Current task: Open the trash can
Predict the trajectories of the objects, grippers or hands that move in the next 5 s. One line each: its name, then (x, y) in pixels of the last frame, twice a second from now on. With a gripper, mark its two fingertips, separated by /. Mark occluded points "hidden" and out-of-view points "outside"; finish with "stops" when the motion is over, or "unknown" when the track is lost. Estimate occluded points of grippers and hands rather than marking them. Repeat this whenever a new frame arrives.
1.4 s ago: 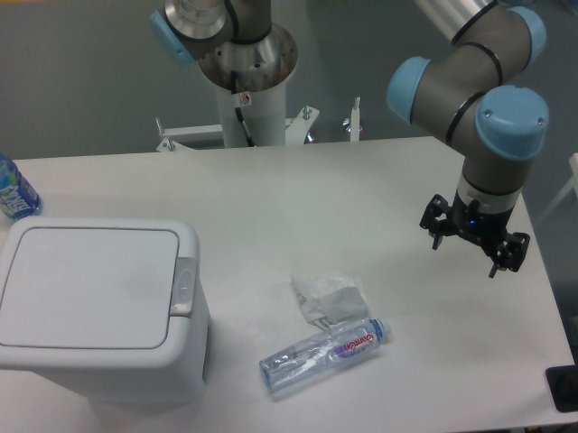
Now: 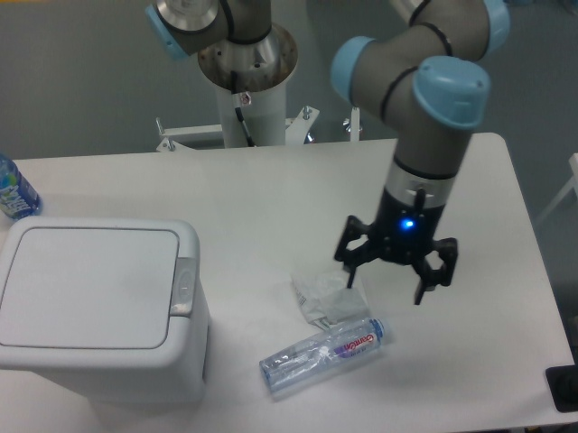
white trash can lid: (89, 287) (89, 287) (89, 287) (89, 286) (88, 284) (55, 276) (14, 269) stops
gripper: (413, 301)/(350, 286) (353, 301)/(283, 292) (279, 319)/(207, 302) (264, 310)/(194, 292) (265, 313)/(196, 296) (266, 316)/(197, 299) (282, 314)/(211, 299) (403, 306)/(334, 297) (477, 294)/(415, 285) (487, 288)/(430, 271) (468, 288)/(416, 267)

